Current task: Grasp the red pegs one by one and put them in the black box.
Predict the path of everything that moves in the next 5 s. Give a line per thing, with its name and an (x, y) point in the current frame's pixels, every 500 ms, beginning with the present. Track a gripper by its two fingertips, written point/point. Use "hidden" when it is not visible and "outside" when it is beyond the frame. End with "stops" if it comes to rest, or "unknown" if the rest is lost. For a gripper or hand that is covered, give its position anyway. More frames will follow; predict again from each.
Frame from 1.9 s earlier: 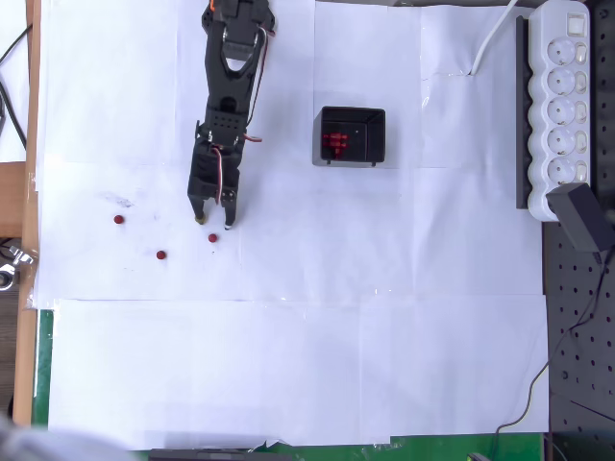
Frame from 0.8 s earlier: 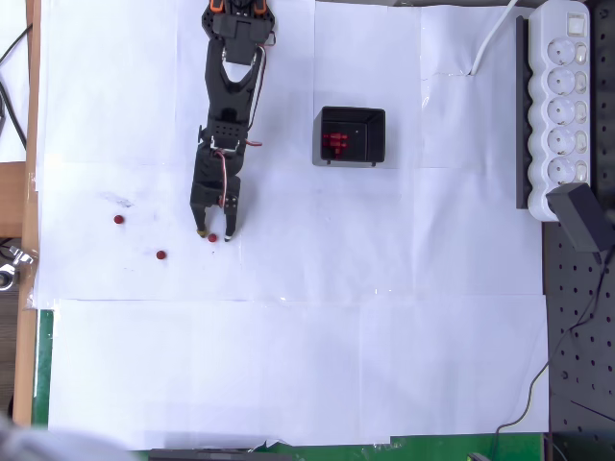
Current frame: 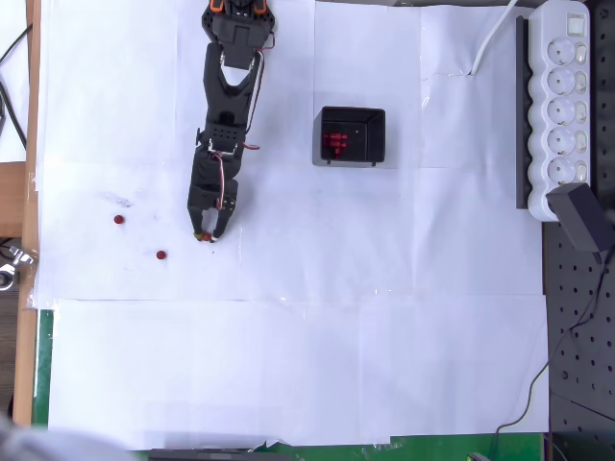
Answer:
red peg: (207, 236) (234, 206) (332, 137) hidden hidden (329, 130) stops
red peg: (118, 219) (118, 219) (118, 219) (118, 219) (118, 219) (118, 219) (118, 219) (118, 219) (118, 219) (114, 217) (118, 206)
gripper: (199, 237)/(213, 240) (228, 205)/(241, 207) (328, 139)/(341, 137) (330, 138)/(344, 137) (247, 159)/(268, 167) (165, 181)/(193, 198) (136, 191)/(163, 208) (118, 206)/(145, 223) (109, 210)/(132, 226) (107, 211)/(123, 223) (112, 203)/(124, 211)

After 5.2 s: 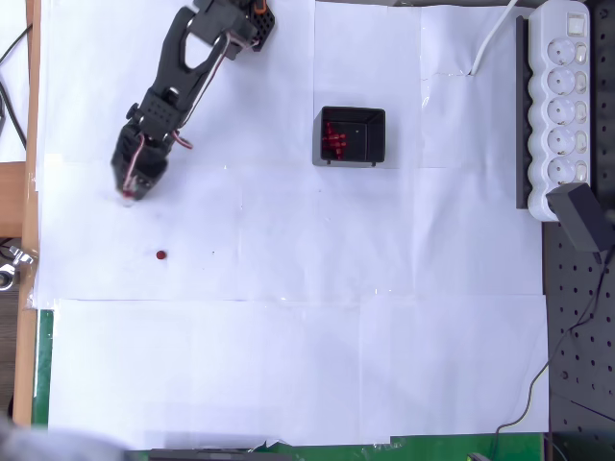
red peg: (127, 194) (279, 144) hidden hidden (337, 131) stops
red peg: (160, 255) (160, 255) (160, 255) (160, 255) (160, 255) (160, 255) (160, 255) (160, 255) (160, 255) (156, 253) (184, 211)
gripper: (121, 191)/(133, 198) (272, 145)/(285, 143) (337, 146)/(352, 143) (339, 151)/(368, 148) (225, 184)/(258, 192) (174, 215)/(205, 225) (161, 236)/(188, 247) (152, 247)/(179, 258) (149, 252)/(175, 263) (149, 252)/(162, 257) (178, 209)/(191, 214)

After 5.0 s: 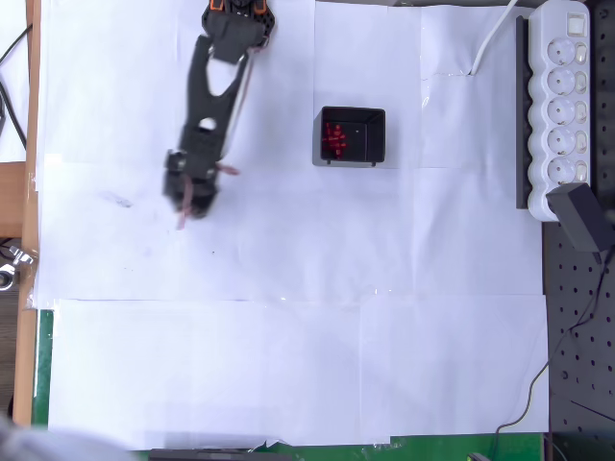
red peg: (184, 211) (312, 151) (353, 126) hidden (341, 128) stops
gripper: (178, 209)/(191, 214) (304, 153)/(319, 150) (342, 131)/(364, 128) (309, 137)/(345, 137) (235, 140)/(284, 149) (230, 123)/(246, 125) (230, 109)/(239, 111) stops

